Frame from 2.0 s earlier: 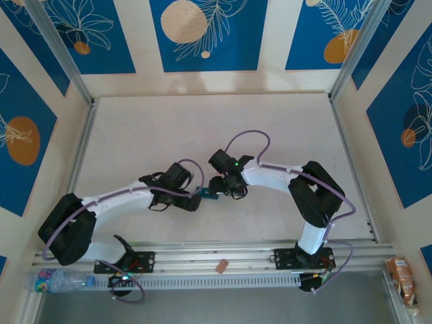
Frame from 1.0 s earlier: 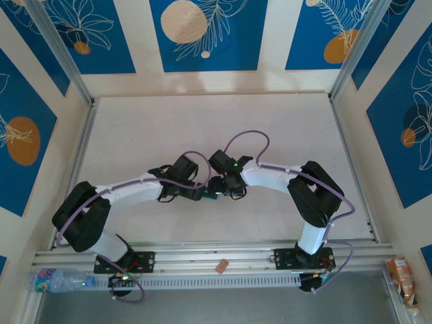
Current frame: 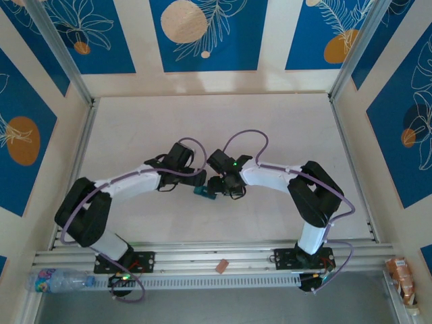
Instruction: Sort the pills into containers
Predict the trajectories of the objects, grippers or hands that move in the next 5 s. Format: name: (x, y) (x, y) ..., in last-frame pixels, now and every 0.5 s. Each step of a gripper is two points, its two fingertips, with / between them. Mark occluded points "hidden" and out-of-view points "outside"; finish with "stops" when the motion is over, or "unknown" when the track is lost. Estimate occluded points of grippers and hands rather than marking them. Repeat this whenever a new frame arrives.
teal pill organizer: (205, 190) (205, 190) (205, 190) (206, 190) (214, 191) (222, 192) (225, 194) (225, 193) (223, 191) stops
robot's left gripper: (179, 171)/(201, 176) (178, 177)/(199, 180) (187, 183)/(207, 184) (197, 189)/(216, 190) (207, 191)/(227, 194) (216, 193)/(235, 197) (209, 181)/(229, 185) (174, 172)/(194, 170) (169, 178)/(189, 175) stops
robot's right gripper: (213, 192)/(231, 192) (226, 180)/(243, 180) (245, 195)/(264, 198) (244, 196)/(262, 199) (244, 198)/(262, 201) (246, 197)/(264, 200) (239, 202)/(257, 202) (232, 202)/(245, 199) (228, 200)/(236, 198) (225, 199)/(235, 197) (224, 168)/(247, 166)

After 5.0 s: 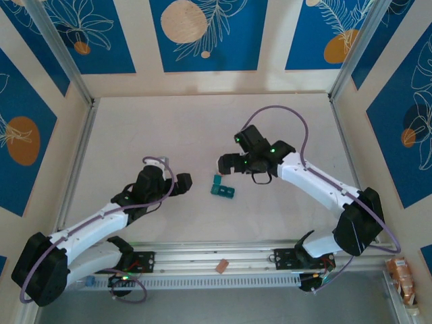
white and orange pill bottle: (221, 169) (221, 169) (221, 169) (221, 168) (224, 159) (229, 143) (227, 137) (221, 138) (216, 145) (212, 149) (211, 151)
white bottle cap: (221, 163) (221, 163) (221, 163) hidden hidden hidden hidden (227, 134) (222, 140) (218, 144) (217, 146)
robot's left gripper: (168, 180)/(188, 177) (164, 170)/(186, 168) (165, 171)/(187, 169) (166, 170)/(187, 169) (169, 168)/(189, 167) (180, 144)/(200, 148) (196, 142)/(211, 155) (204, 140)/(215, 157) (211, 145)/(219, 162) (214, 147)/(220, 160) (215, 149)/(220, 159)
robot's right gripper: (224, 167)/(248, 165) (220, 154)/(238, 154) (211, 163)/(230, 159) (215, 168)/(228, 166) (218, 158)/(228, 157) (227, 135)/(237, 135) (229, 135)/(238, 137) (219, 136)/(228, 137) (212, 144)/(221, 145) (210, 148)/(219, 148) (208, 150)/(216, 151)

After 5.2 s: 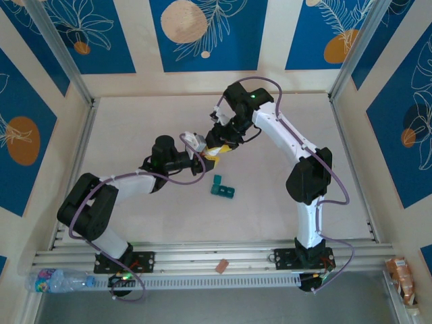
white and orange pill bottle: (211, 152) (211, 153) (211, 149) (211, 145) (212, 143) stops
white bottle cap: (216, 147) (215, 148) (217, 144) (216, 140) (217, 137) stops
robot's left gripper: (215, 150)/(219, 158) (215, 153)/(219, 161) (216, 149)/(220, 157) (216, 147)/(220, 155) (216, 145)/(220, 153) (216, 146)/(221, 154) (217, 145)/(221, 152) stops
robot's right gripper: (208, 151)/(216, 151) (207, 153)/(216, 154) (214, 143)/(227, 146) (227, 142)/(240, 149) (215, 131)/(229, 138) (211, 134)/(221, 138) (213, 134)/(218, 135) (214, 133)/(225, 134) (216, 128)/(230, 134) (212, 134)/(220, 137) (213, 132)/(220, 133)

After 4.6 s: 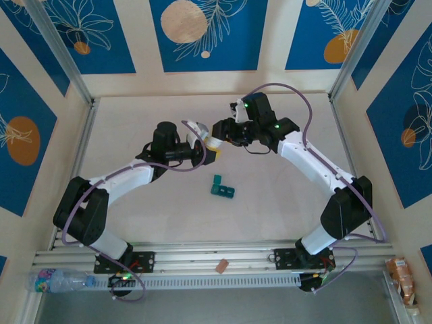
robot's right gripper: (212, 134)/(220, 137) (213, 131)/(222, 131) (218, 124)/(230, 132) (211, 130)/(223, 137) (213, 131)/(220, 135) (217, 131)/(222, 131) (222, 126)/(235, 132) (216, 131)/(228, 140) (213, 133)/(221, 139) (215, 132)/(220, 134) (221, 125)/(229, 126)

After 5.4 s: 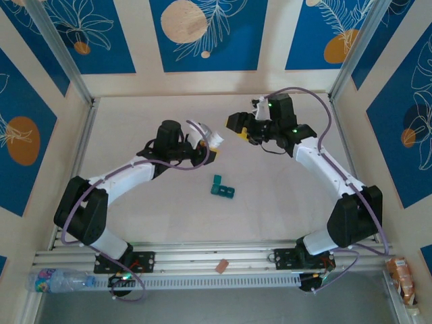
white and orange pill bottle: (213, 141) (215, 142) (216, 142) (218, 142) (214, 145) (206, 149) (203, 152) (202, 158) (200, 170) (200, 179) (204, 184)
white bottle cap: (218, 138) (222, 136) (225, 135) (235, 133) (249, 141) (254, 161) (257, 165) (257, 165) hidden hidden hidden
robot's left gripper: (214, 145)/(219, 152) (216, 148)/(221, 155) (216, 148)/(221, 156) (221, 146)/(224, 153) (216, 147)/(221, 154) (205, 153)/(211, 160) (203, 154)/(209, 161) (202, 162)/(208, 168) (198, 176)/(205, 181) (200, 188)/(206, 193) (202, 192)/(208, 198)
robot's right gripper: (225, 125)/(236, 132) (215, 134)/(225, 141) (217, 134)/(222, 138) (233, 120)/(238, 120) (244, 138)/(251, 141) (253, 158)/(260, 160) (248, 158)/(263, 164) (241, 153)/(256, 159) (233, 182)/(248, 184) (232, 184)/(247, 186) (228, 188)/(243, 189)

